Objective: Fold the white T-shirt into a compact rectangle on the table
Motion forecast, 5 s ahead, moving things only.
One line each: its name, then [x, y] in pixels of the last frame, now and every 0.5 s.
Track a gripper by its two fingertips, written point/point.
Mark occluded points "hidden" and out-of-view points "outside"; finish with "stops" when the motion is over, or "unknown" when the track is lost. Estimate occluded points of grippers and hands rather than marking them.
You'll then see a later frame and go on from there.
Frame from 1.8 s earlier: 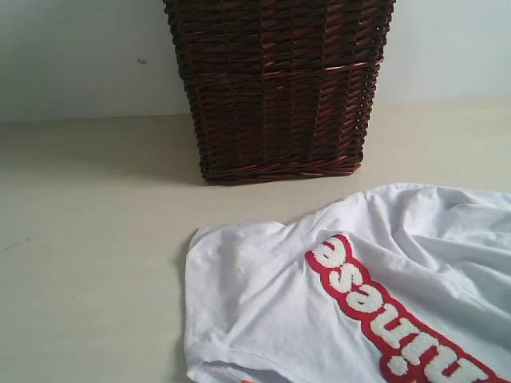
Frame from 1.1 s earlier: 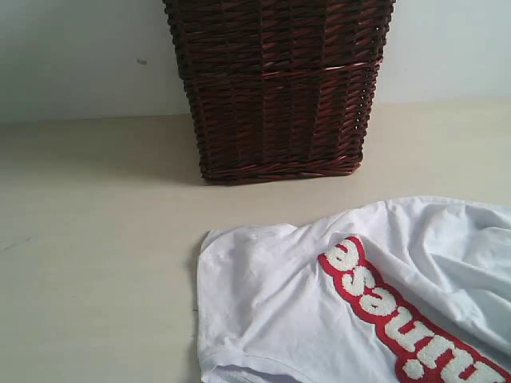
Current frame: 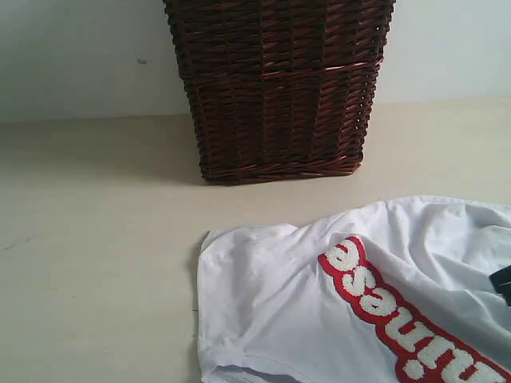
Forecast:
white T-shirt: [368, 302] [357, 295] [342, 292] [325, 289] [325, 289] [313, 290] [313, 290] [286, 291] [264, 292] stops
robot's right gripper: [497, 282]/[497, 282] [405, 290]/[405, 290] [329, 257]/[330, 257] [431, 258]/[434, 247] outside outside [317, 352]/[317, 352] [224, 381]/[225, 381] [271, 262]/[271, 262] outside/[481, 349] [460, 371]/[463, 363]

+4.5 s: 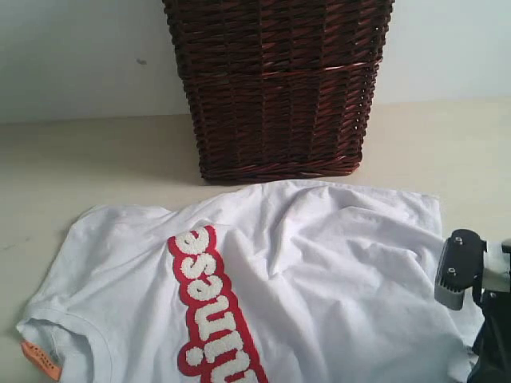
white T-shirt: [262, 292] [260, 292] [247, 289] [232, 285] [244, 286] [262, 288] [262, 288] [262, 288] [265, 294] [261, 293] [267, 295]
robot's right gripper: outside/[481, 349] [460, 371]/[463, 363] [446, 296]/[447, 295] [378, 233]/[392, 224] [363, 206]/[389, 193] [461, 249]/[477, 224] [451, 349]/[461, 327] [452, 341]/[452, 340] outside [451, 246]/[456, 240] [464, 313]/[480, 276]

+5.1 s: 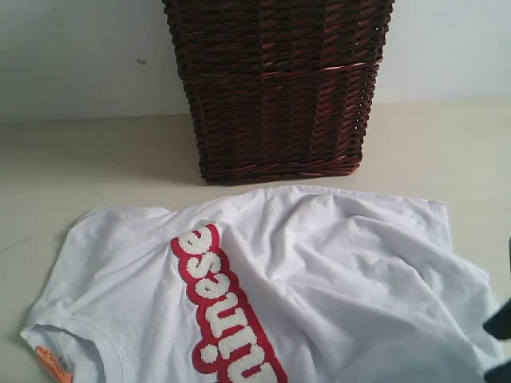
white T-shirt: [268, 295] [268, 295] [272, 297] [276, 299] [269, 296] [255, 289] [255, 288] [253, 288] [252, 288] [248, 288] [253, 291]
robot's right gripper: [487, 374]/[489, 327] outside/[485, 361] [466, 381]/[467, 370] outside [437, 253]/[438, 251] [433, 270]/[456, 251] [443, 230]/[462, 191] [469, 349]/[463, 305] [432, 347]/[419, 298] [403, 322]/[401, 313] [401, 324]/[399, 316]

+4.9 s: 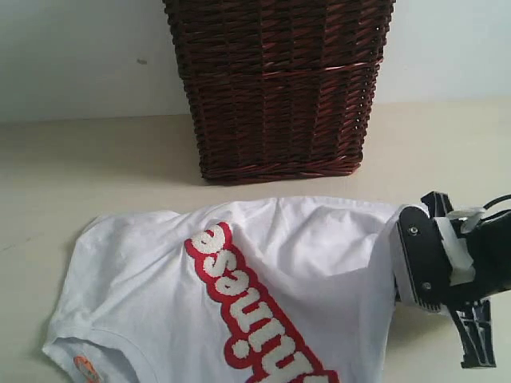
white T-shirt: [246, 287] [279, 308] [283, 309] [287, 309] [287, 309] [292, 305] [299, 300] [307, 294] [307, 291] [307, 290] [309, 287]
robot's right gripper: [397, 297]/[395, 291] [432, 381]/[419, 343] [413, 370]/[410, 357] outside outside [431, 226]/[433, 222] [442, 280]/[443, 280] [422, 205]/[422, 205] [412, 160]/[412, 160] outside outside

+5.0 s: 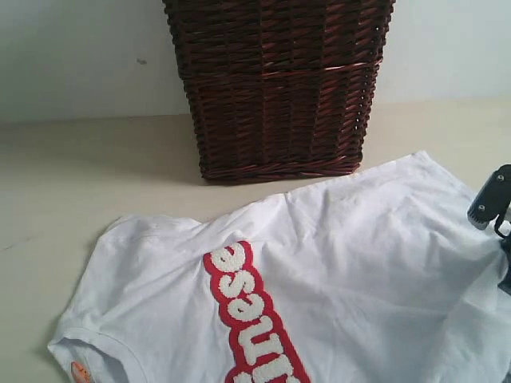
white T-shirt: [309, 287] [316, 286] [316, 286] [316, 286] [316, 286] [317, 286] [318, 285] [319, 285] [319, 285] [317, 288] [316, 290]
robot's right gripper: outside outside outside outside outside outside outside outside outside outside [444, 164]/[458, 151]

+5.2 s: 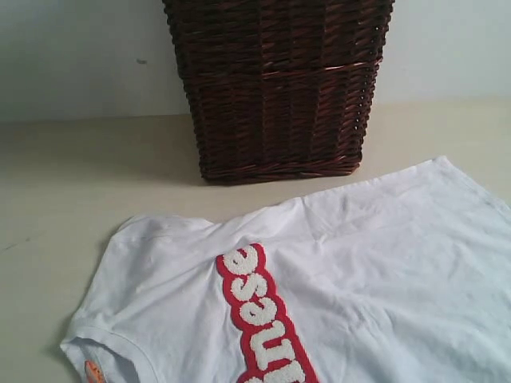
robot's left gripper: outside outside outside outside outside [78, 288]/[78, 288] [152, 173]/[161, 192] [183, 211]/[185, 238] [192, 230]/[192, 232] [181, 279]/[180, 280] [168, 341]/[146, 381]

